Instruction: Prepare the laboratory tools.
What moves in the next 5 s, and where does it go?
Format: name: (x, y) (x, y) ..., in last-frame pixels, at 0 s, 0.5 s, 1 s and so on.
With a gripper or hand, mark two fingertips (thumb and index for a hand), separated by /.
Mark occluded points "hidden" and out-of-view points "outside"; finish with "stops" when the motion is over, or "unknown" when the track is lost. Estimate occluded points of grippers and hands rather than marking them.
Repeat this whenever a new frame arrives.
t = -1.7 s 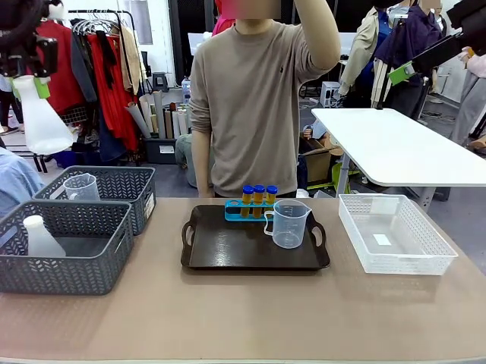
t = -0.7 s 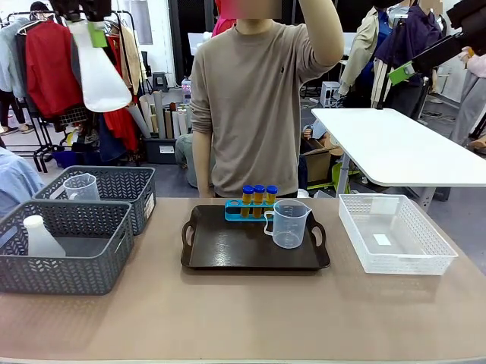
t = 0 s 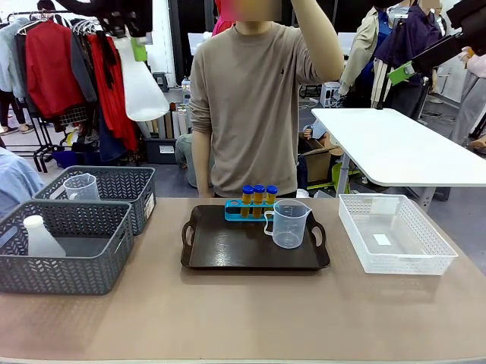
white plastic conical flask: (141, 82) (158, 94) (162, 97) (153, 92) (157, 95) (161, 101) (188, 128) (215, 155) (217, 160) (227, 173) (226, 194)
blue-capped test tube with yellow liquid: hidden hidden (233, 155) (234, 194) (234, 202) stops
hand on the left: (213, 206)/(207, 215) (213, 206)/(207, 215) (214, 206)/(207, 214) (218, 205)/(212, 213) (224, 204)/(218, 213) (227, 206)/(221, 214) (222, 200)/(217, 206) (218, 194)/(213, 199) outside outside outside
hand on the right: outside outside (236, 140)/(227, 139) (238, 179)/(230, 182) (260, 188)/(256, 193) (313, 190)/(318, 196) outside outside outside outside outside
robot's left gripper: (142, 61)/(130, 60) (171, 83)/(160, 81) (160, 76)/(149, 74) (153, 73)/(142, 71) (154, 74)/(143, 72) (160, 80)/(149, 78) (199, 118)/(190, 115) (220, 140)/(211, 135) (221, 143)/(212, 139) (237, 161)/(229, 156) (235, 186)/(227, 179)

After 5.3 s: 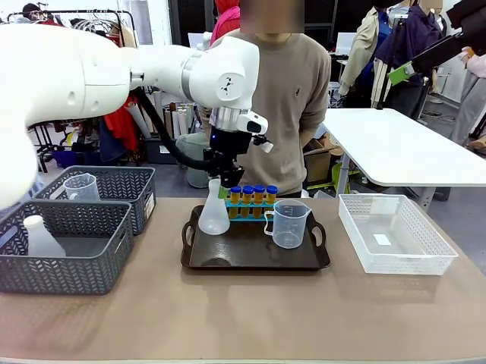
white plastic conical flask: (214, 209) (222, 217) (229, 224) (233, 229) stops
robot's left gripper: (222, 199)/(214, 192) (232, 211)/(223, 204) (236, 215)/(228, 208) (240, 219)/(232, 212) (237, 220)/(230, 213) (241, 216)/(227, 203) (243, 207)/(225, 192) (242, 208)/(224, 193) (243, 208)/(224, 193) (240, 166)/(220, 159) (228, 132)/(210, 130)

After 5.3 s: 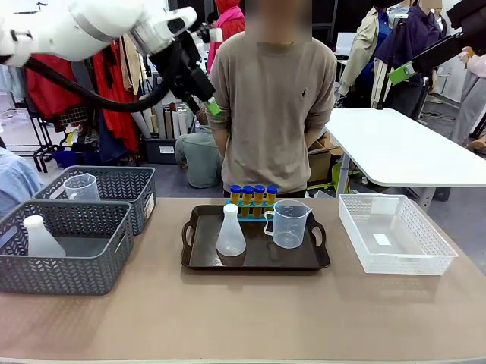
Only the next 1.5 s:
robot's left gripper: (216, 114)/(199, 113) (190, 82)/(176, 81) (177, 77)/(164, 75) (177, 76)/(164, 74)

